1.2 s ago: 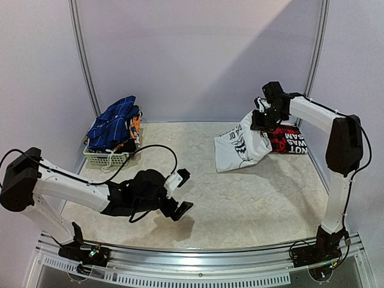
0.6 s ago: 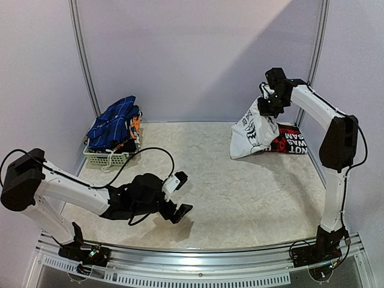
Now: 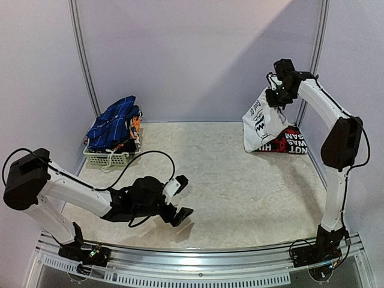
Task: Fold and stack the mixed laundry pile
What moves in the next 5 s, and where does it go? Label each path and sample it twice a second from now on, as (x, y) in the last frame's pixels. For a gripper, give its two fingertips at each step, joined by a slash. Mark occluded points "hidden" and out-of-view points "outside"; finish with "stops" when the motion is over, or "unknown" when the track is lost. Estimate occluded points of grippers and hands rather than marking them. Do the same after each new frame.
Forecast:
white printed t-shirt: (263, 123) (271, 125) (274, 134) (275, 133) (279, 134) stops
robot's right gripper: (271, 103)/(273, 103) (284, 107)/(286, 107) (287, 119)/(289, 119) (289, 117)/(291, 116) (293, 123)/(295, 122) (295, 119)/(306, 116) (287, 123)/(301, 126) (290, 140)/(301, 144) (298, 140)/(309, 145) (306, 142)/(316, 147) (295, 125)/(308, 130)

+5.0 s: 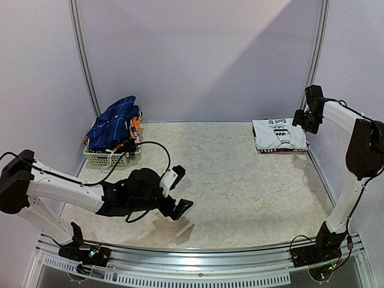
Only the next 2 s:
robot's left gripper: (175, 187)/(192, 203) (161, 168)/(182, 184) (134, 155)/(158, 169) (103, 151)/(129, 161) (92, 156)/(118, 162)
robot's right gripper: (294, 124)/(307, 129) (272, 112)/(293, 118) (274, 122)/(292, 126) (282, 145)/(297, 148) (285, 160)/(300, 165)

